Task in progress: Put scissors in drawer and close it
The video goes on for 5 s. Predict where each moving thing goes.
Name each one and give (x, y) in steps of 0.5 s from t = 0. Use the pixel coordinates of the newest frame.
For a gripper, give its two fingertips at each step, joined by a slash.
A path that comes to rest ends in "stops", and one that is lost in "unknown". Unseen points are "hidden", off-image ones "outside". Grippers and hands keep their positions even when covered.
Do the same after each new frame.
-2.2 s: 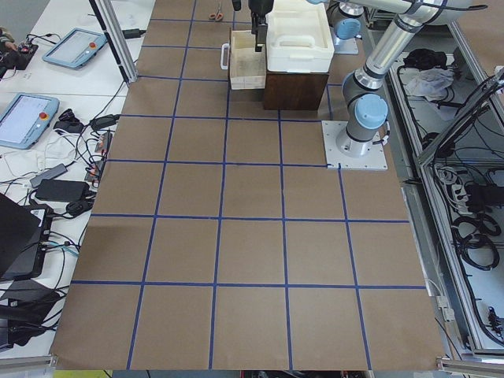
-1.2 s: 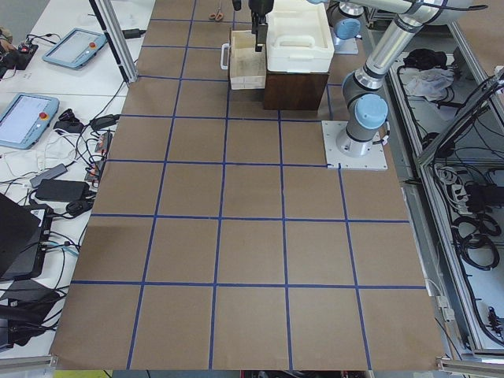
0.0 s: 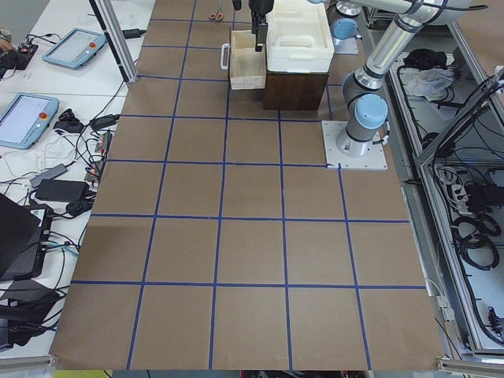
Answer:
robot's left gripper: (258, 52)/(254, 36) (258, 52)/(254, 36) (251, 52)/(248, 35) (234, 53)/(233, 37) (221, 52)/(218, 37) (215, 54)/(211, 40) (212, 55)/(209, 42) (222, 44)/(221, 30) (239, 37)/(238, 22) (241, 42)/(240, 26) (239, 43)/(238, 27)
robot's right gripper: outside outside outside outside outside (227, 3)/(212, 1) (225, 7)/(210, 6) (225, 12)/(211, 11) (225, 13)/(212, 13) (221, 13)/(215, 13) (219, 6)/(213, 6)

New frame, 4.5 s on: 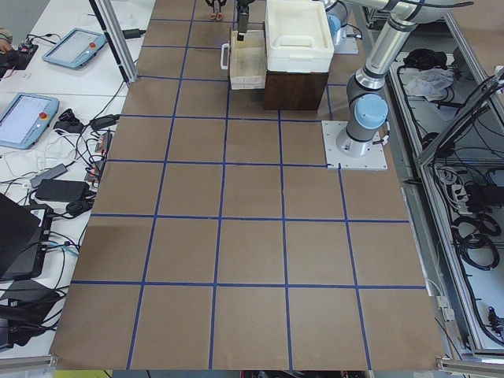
orange-handled scissors: (217, 14) (214, 6) (216, 6) (220, 11) (225, 17) (232, 28) (239, 40) (246, 51) (245, 62) stops
robot's left gripper: (241, 41)/(240, 26) (239, 43)/(238, 27) (240, 44)/(239, 27) (233, 34)/(232, 18) (232, 36)/(232, 20) (235, 41)/(235, 24) (236, 41)/(236, 24) (238, 42)/(238, 26) (241, 42)/(240, 26) (240, 46)/(240, 29) (226, 56)/(226, 39)
robot's right gripper: (221, 13)/(215, 13) (218, 6)/(213, 6) outside (222, 2)/(216, 2) (232, 18)/(226, 18) (242, 31)/(235, 31) (250, 43)/(243, 44) (251, 50)/(245, 50) (254, 46)/(240, 47) (249, 27)/(231, 21) (236, 4)/outside

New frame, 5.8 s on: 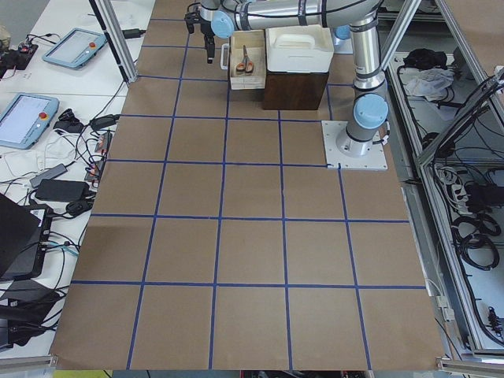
wooden drawer with white handle: (247, 59) (247, 59) (247, 59) (247, 59) (250, 59) (252, 59) (256, 59) (265, 59) (273, 59) (278, 59) (279, 59)
robot's left gripper: (210, 64)/(208, 51) (207, 67)/(204, 54) (208, 71)/(206, 59) (214, 72)/(213, 60) (220, 72)/(221, 60) (223, 69)/(223, 57) (230, 68)/(231, 56) (242, 72)/(242, 60) (248, 72)/(248, 61) stops

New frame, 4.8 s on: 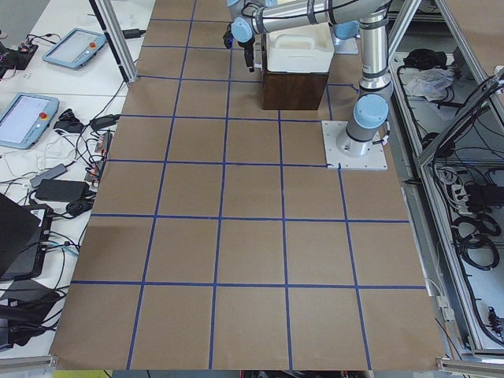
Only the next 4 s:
robot's left gripper: (252, 72)/(252, 61) (244, 69)/(244, 57) (237, 59)/(237, 47) (241, 39)/(241, 26) (241, 31)/(241, 17) (241, 42)/(239, 27) (245, 47)/(242, 31) stops

